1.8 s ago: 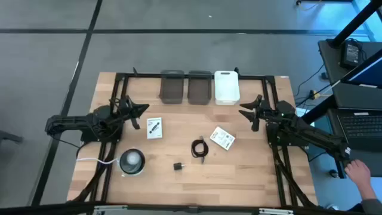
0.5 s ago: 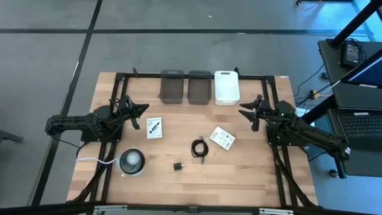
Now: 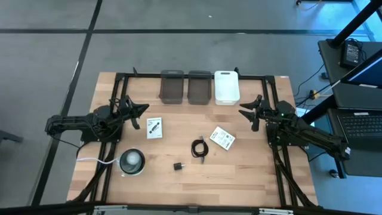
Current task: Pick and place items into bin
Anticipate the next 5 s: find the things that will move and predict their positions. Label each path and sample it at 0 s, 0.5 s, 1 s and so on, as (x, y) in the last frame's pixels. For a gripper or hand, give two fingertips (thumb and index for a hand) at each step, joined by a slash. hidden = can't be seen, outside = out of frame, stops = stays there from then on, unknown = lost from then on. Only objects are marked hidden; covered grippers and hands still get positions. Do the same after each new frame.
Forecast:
robot's left gripper: (150, 105)/(150, 105) (150, 105)/(150, 105) (150, 105)/(150, 105) (150, 105)/(150, 105) (149, 105)/(149, 105) (149, 104)/(149, 105) (148, 102)/(150, 106) (147, 101)/(148, 106) (157, 102)/(157, 110) (180, 118)/(176, 129) (192, 134)/(189, 144)

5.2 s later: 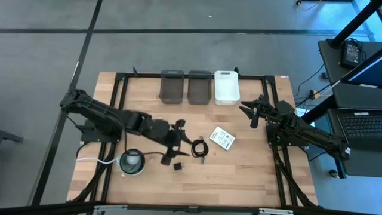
hand on the left: outside outside outside outside outside outside outside outside (100, 73)/(101, 79) (119, 62)/(121, 68) (116, 34)/(118, 39)
robot's left gripper: (193, 145)/(190, 155) (186, 154)/(186, 163) (183, 164)/(184, 172) (178, 162)/(180, 170) (178, 162)/(179, 170) stops

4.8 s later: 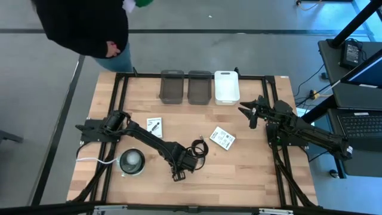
hand on the left: (116, 45)/(119, 51) (115, 16)/(116, 21) outside outside outside outside outside outside outside outside outside
robot's left gripper: (176, 161)/(178, 167) (176, 162)/(178, 168) (175, 161)/(176, 167) (179, 139)/(181, 145) (176, 91)/(180, 96) (170, 82)/(175, 85) (172, 92)/(176, 94) (172, 93)/(176, 95) (171, 88)/(176, 91) (179, 84)/(184, 88) (192, 119)/(194, 127)

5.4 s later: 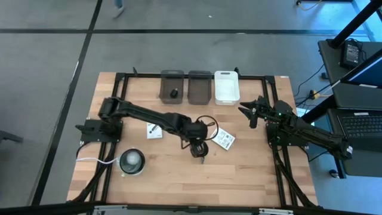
coiled black cable: (200, 149) (200, 149) (200, 149) (199, 149) (198, 149) (195, 150) (199, 140) (203, 110) (202, 88) (200, 85) (198, 88)
robot's left gripper: (196, 137)/(199, 143) (195, 136)/(199, 142) (195, 142)/(198, 148) (194, 141)/(197, 147) (191, 141)/(193, 145) (192, 143)/(192, 144) (196, 136)/(196, 137) (204, 102)/(204, 102) (196, 78)/(197, 78) (195, 82)/(196, 82) (196, 87)/(196, 88)

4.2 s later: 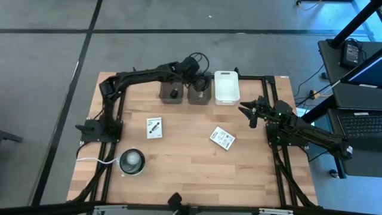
coiled black cable: (201, 83) (199, 86) (198, 90) (196, 93) stops
robot's left gripper: (197, 78)/(198, 78) (196, 85)/(196, 86) (196, 87)/(197, 88) (195, 86)/(197, 88) (203, 80)/(205, 82) (214, 114)/(216, 117) (220, 132)/(222, 135) (216, 131)/(218, 134) (215, 134)/(216, 137) stops
robot's right gripper: (239, 108)/(240, 103) (239, 108)/(240, 103) (239, 108)/(240, 104) (239, 108)/(240, 104) (238, 109)/(240, 104) (239, 123)/(238, 118) (237, 133)/(237, 127) (234, 140)/(235, 135) (233, 141)/(236, 138) (232, 144)/(235, 141) (234, 146)/(235, 142)

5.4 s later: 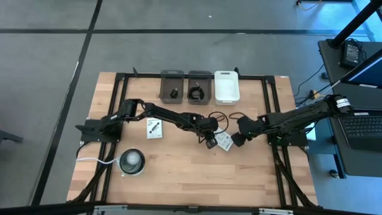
robot's left gripper: (212, 134)/(214, 137) (212, 134)/(213, 137) (212, 134)/(213, 137) (215, 133)/(216, 137) (215, 140)/(213, 144) (215, 138)/(212, 142) (216, 139)/(213, 142) (214, 141)/(210, 144) (211, 143)/(208, 146) stops
robot's right gripper: (234, 141)/(238, 138) (229, 142)/(234, 140) (227, 143)/(231, 141) (228, 143)/(232, 141) (228, 144)/(232, 141) (228, 144)/(232, 141) (227, 144)/(231, 142) (227, 145)/(231, 142) (225, 145)/(228, 143) stops

